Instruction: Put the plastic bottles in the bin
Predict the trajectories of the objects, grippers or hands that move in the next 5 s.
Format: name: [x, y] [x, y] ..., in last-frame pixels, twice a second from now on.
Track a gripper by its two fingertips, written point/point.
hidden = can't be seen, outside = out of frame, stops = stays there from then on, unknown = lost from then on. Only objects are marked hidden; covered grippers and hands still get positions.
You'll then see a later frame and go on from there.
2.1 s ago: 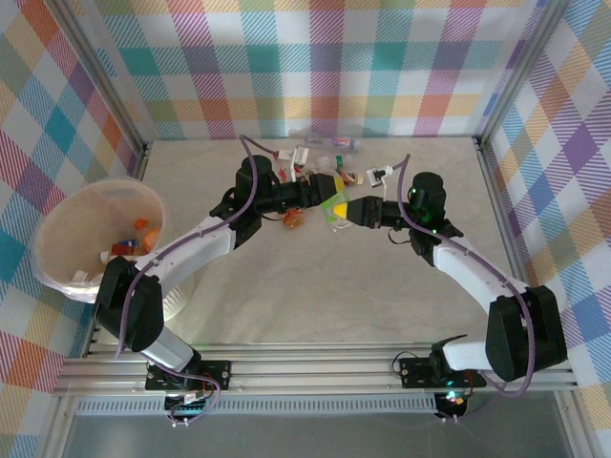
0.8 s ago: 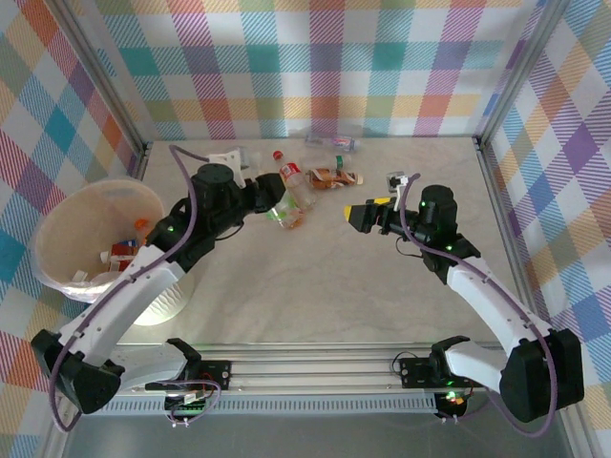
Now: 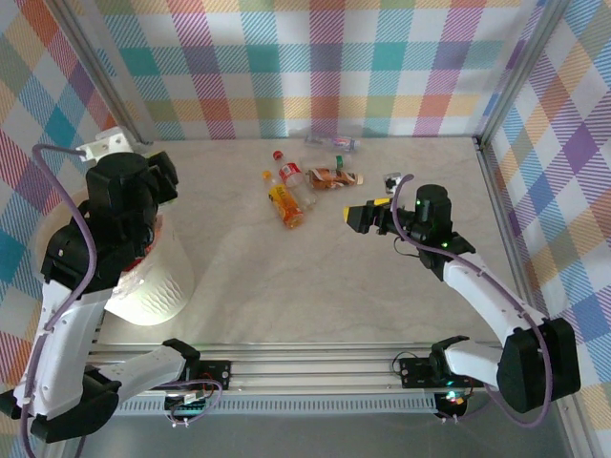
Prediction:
green-label bottle: hidden [109, 189] hidden hidden hidden hidden hidden hidden [96, 240] stops
robot's left gripper: [129, 167]/[155, 157] [64, 201]/[88, 184] [52, 224]/[75, 209] [60, 215]/[88, 208] [58, 208]/[107, 198] [80, 193]/[124, 173] [151, 166]/[179, 148] [251, 174]/[284, 162] [256, 185]/[280, 171] [262, 196]/[280, 183] [269, 200]/[284, 189]
robot's right gripper: [346, 209]/[366, 204] [344, 213]/[365, 209] [343, 214]/[364, 210] [339, 207]/[359, 204] [340, 206]/[360, 202] [353, 201]/[378, 202] [357, 201]/[383, 202] [359, 207]/[385, 208] [362, 211]/[389, 211] [365, 214]/[393, 212] [366, 215]/[394, 213]

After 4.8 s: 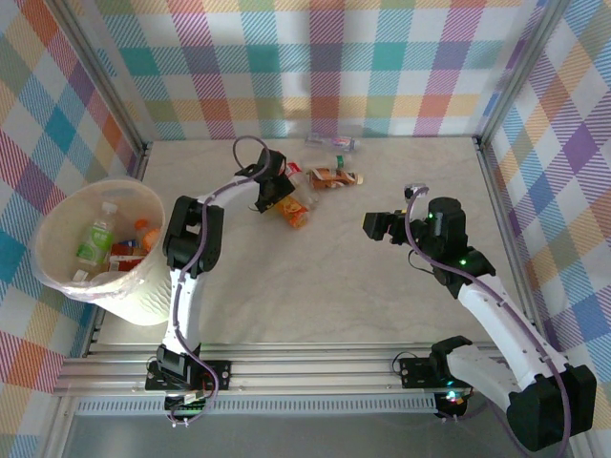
orange juice bottle: [285, 203] [282, 206] [275, 213] [262, 183] [207, 159] [130, 162] [94, 200] [111, 216] [127, 232] [134, 239] [134, 239]
robot's left gripper: [267, 202]/[285, 189] [268, 203]/[282, 194] [265, 206]/[278, 197] [264, 173]/[279, 167] [192, 140]/[213, 135] [89, 150]/[114, 140] [73, 193]/[98, 182] [86, 207]/[128, 190] [108, 198]/[146, 174] [185, 173]/[223, 158] [240, 161]/[278, 152]
robot's right gripper: [366, 215]/[394, 213] [364, 217]/[392, 215] [350, 231]/[371, 220] [341, 233]/[362, 221] [342, 228]/[364, 217] [341, 228]/[364, 217] [341, 228]/[364, 217] [341, 228]/[364, 217] [342, 226]/[366, 217] [349, 221]/[376, 217] [353, 221]/[381, 222]

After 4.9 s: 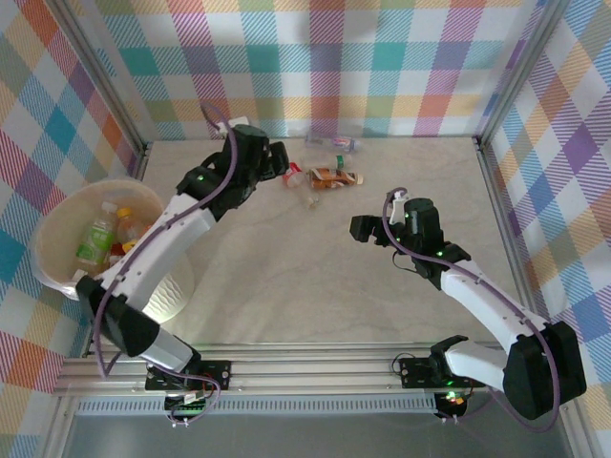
red-label cola bottle: [297, 180] [297, 180] [297, 180] [295, 184] [292, 185] [285, 195] [282, 204] [268, 180] [223, 162] [137, 161] [95, 194]
robot's left gripper: [237, 161]/[275, 152] [269, 168]/[302, 159] [269, 180]/[294, 167] [276, 184]/[296, 172] [278, 184]/[293, 175] [275, 191]/[288, 184] [272, 200]/[286, 194] [263, 170]/[279, 165] [215, 151]/[235, 147] [123, 153]/[148, 143] [54, 199]/[76, 182]
robot's right gripper: [353, 221]/[381, 222] [358, 222]/[387, 223] [359, 222]/[388, 223] [358, 223]/[386, 224] [355, 225]/[383, 225] [349, 225]/[375, 223] [341, 233]/[362, 223] [338, 232]/[358, 220] stops

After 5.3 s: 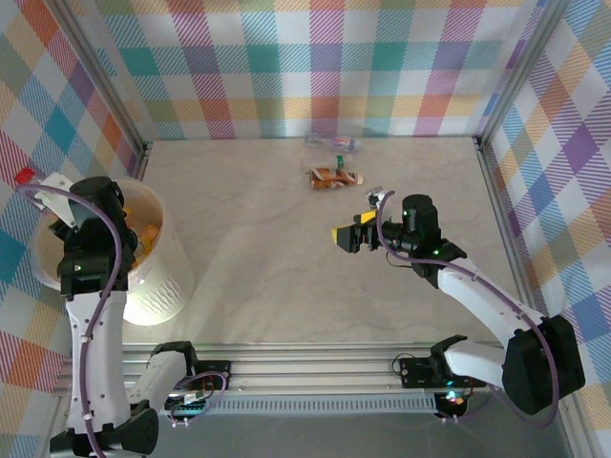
red-label cola bottle: [76, 215] [88, 230] [96, 240] stops
brown coffee bottle: [334, 178] [334, 178] [334, 178] [334, 178] [334, 178] [334, 178] [334, 179] [333, 181] [340, 186] [346, 191] [345, 196]
robot's left gripper: [63, 217]/[82, 200] [75, 237]/[105, 203] [97, 220]/[128, 186] [163, 176]/[192, 154] [237, 170]/[265, 157] [240, 177]/[268, 165] [239, 180]/[267, 167] [241, 183]/[269, 170] [248, 187]/[276, 174] [281, 190]/[306, 177] [304, 200]/[329, 189]
robot's right gripper: [333, 231]/[353, 219] [333, 231]/[353, 219] [336, 224]/[359, 217] [338, 209]/[364, 203] [350, 188]/[373, 174] [352, 192]/[364, 168] [347, 194]/[354, 171] [345, 196]/[348, 181] [349, 200]/[350, 192] [353, 189]/[360, 182] [348, 223]/[353, 223]

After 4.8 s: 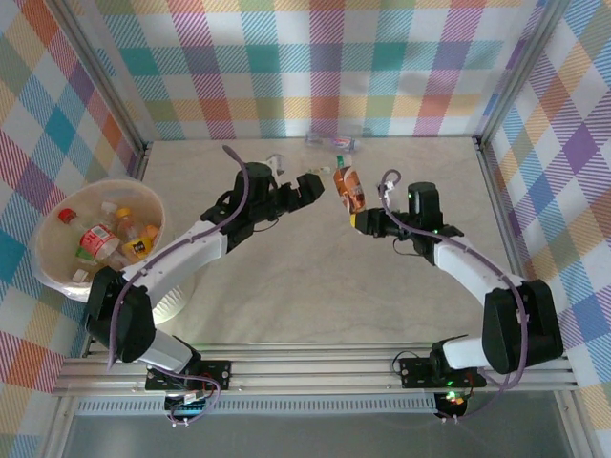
brown coffee bottle: [350, 194] [338, 200] [332, 203] [318, 199] [270, 192] [176, 188] hidden [120, 221] [129, 228] [138, 236] [139, 238]
robot's left gripper: [296, 196]/[321, 185] [319, 199]/[341, 188] [339, 198]/[351, 191] [322, 191]/[334, 185] [264, 179]/[282, 174] [163, 169]/[187, 161] [79, 200]/[103, 185] [105, 222]/[134, 198] [116, 213]/[147, 183] [136, 190]/[161, 161] [199, 164]/[223, 145]
robot's right gripper: [352, 218]/[358, 216] [343, 222]/[347, 222] [336, 226]/[340, 226] [337, 226]/[352, 220] [354, 211]/[380, 207] [357, 211]/[385, 211] [356, 212]/[385, 213] [357, 214]/[386, 214] [360, 212]/[390, 214] [360, 209]/[389, 211] [359, 207]/[388, 207]

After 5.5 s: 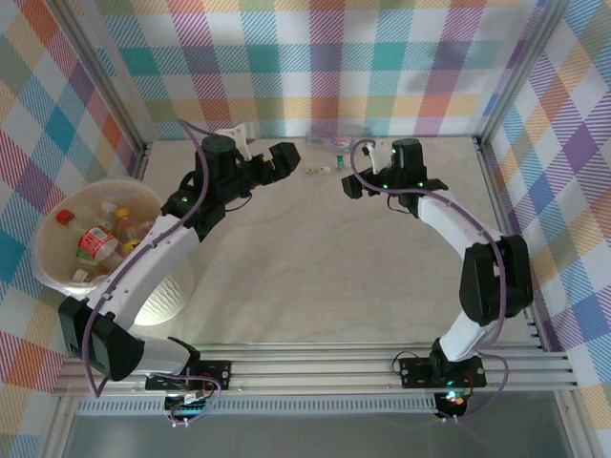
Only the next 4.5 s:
clear bottle with green neck band: [327, 164] [327, 164] [327, 164] [325, 166] [331, 174] [342, 197] [350, 215] [347, 212] [343, 209] [324, 206]
robot's left gripper: [269, 161]/[296, 151] [277, 180]/[303, 167] [275, 187]/[301, 174] [272, 192]/[300, 179] [270, 207]/[296, 193] [304, 199]/[325, 190] [328, 200]/[348, 191] [344, 194]/[357, 188] [347, 193]/[354, 189] [321, 190]/[333, 185]
robot's right gripper: [345, 180]/[372, 167] [340, 177]/[355, 154] [331, 173]/[340, 149] [329, 178]/[332, 163] [340, 190]/[346, 181] [354, 218]/[362, 215] [349, 234]/[354, 234] [344, 226]/[347, 227] [343, 228]/[348, 229] [348, 226]/[363, 225]

